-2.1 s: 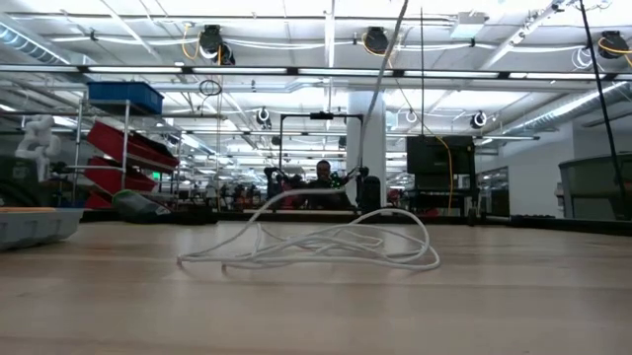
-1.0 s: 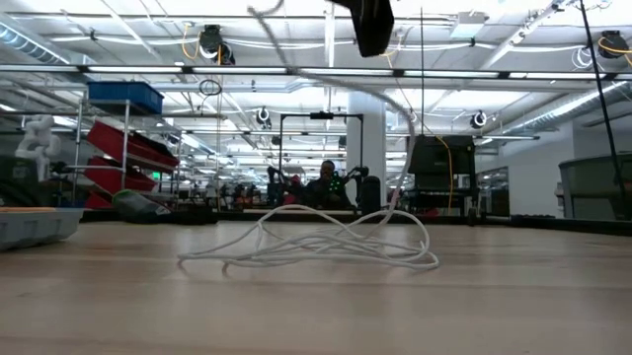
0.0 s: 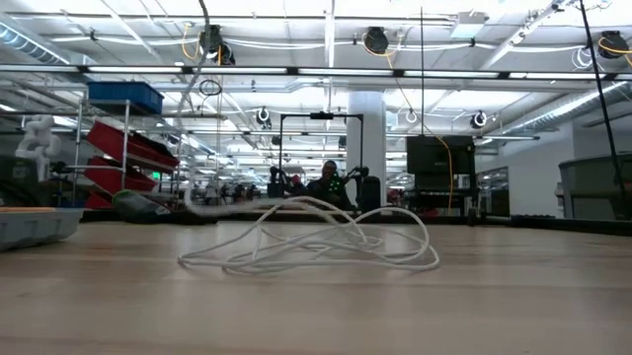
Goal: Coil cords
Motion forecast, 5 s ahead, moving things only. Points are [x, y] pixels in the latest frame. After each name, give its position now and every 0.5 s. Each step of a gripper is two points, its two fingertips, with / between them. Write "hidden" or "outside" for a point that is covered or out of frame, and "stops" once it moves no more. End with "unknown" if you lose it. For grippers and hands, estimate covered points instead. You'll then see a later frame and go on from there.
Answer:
white cord: [303, 226] [304, 222] [303, 222] [307, 221] [323, 222] [337, 224] [326, 226] [314, 226] [302, 226] [295, 226] [296, 226]

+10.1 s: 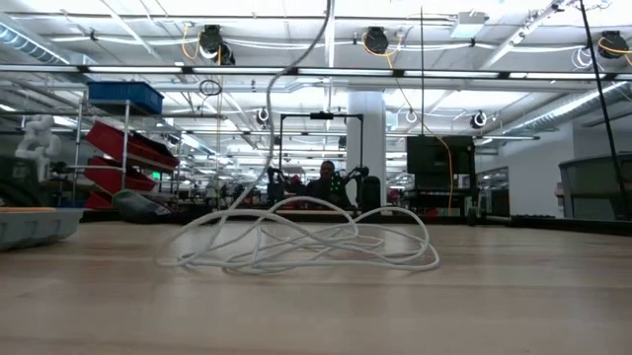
white cord: [303, 232] [304, 231] [306, 224] [333, 220] [340, 224] [336, 223] [310, 223] [295, 227] [319, 223] [343, 220] [351, 219]

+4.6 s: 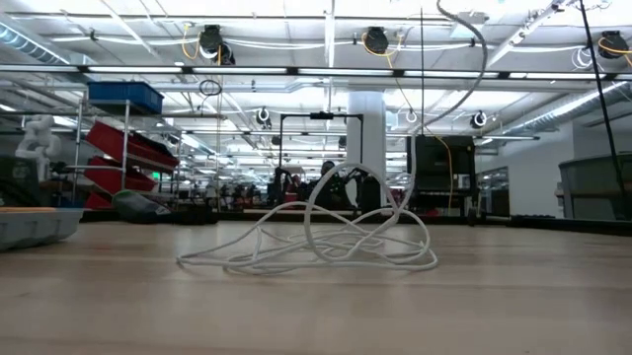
white cord: [348, 219] [352, 219] [347, 219] [339, 220] [335, 221] [336, 221] [331, 221] [315, 221] [300, 222] [281, 216] [268, 211]

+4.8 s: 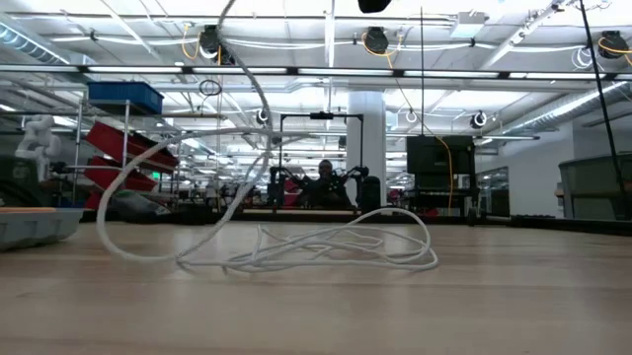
white cord: [269, 211] [267, 212] [261, 210] [285, 222] [291, 225] [294, 226] [295, 226] [296, 228] [324, 223] [330, 223] [318, 225]

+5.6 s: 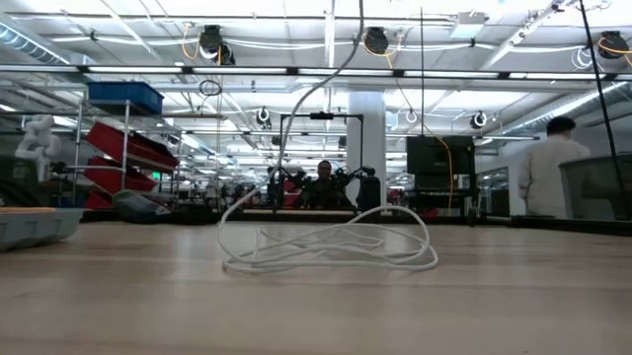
white cord: [316, 228] [313, 228] [313, 214] [314, 202] [318, 196] [329, 192] [334, 206] [345, 241] [344, 243] stops
right gripper: outside outside outside outside outside outside outside outside [329, 48]/[334, 11] [299, 112]/[297, 84] [285, 153]/[282, 141]

